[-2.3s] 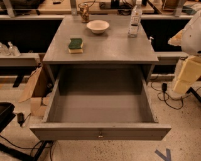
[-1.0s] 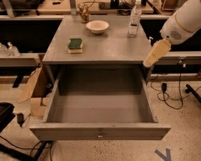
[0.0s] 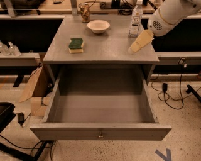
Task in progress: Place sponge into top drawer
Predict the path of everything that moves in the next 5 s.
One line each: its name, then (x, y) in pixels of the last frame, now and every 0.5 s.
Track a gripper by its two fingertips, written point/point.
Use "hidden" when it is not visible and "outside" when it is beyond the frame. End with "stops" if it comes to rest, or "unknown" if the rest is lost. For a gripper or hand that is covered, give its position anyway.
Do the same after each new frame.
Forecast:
robot gripper with yellow fingers: (130, 52)/(149, 25) (118, 56)/(139, 32) (99, 53)/(131, 40) (87, 46)/(121, 36) (79, 40)/(114, 33) (76, 40)/(111, 35) (71, 37)/(107, 36) (67, 37)/(101, 37) (62, 40)/(97, 40) (62, 47)/(94, 42) (64, 51)/(92, 45)

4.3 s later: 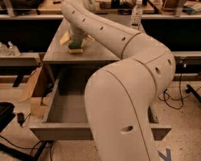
green and yellow sponge: (76, 46) (76, 46) (76, 45) (77, 45) (78, 44) (82, 41) (85, 39) (88, 50) (90, 67) (91, 80) (92, 94)
robot gripper with yellow fingers: (61, 45)/(95, 41) (63, 50)/(92, 44) (66, 50)/(90, 45) (68, 49)/(88, 45) (71, 47)/(86, 45) (74, 45)/(89, 41) (78, 43)/(89, 36) (83, 56)/(91, 47) (87, 74)/(93, 64) (89, 88)/(94, 78) (91, 101)/(95, 92)

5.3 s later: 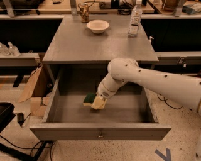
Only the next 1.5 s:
green and yellow sponge: (95, 101) (97, 104) stops
robot gripper with yellow fingers: (94, 108)/(98, 99) (96, 111)/(100, 102) (96, 113)/(100, 103) (96, 114)/(100, 103)

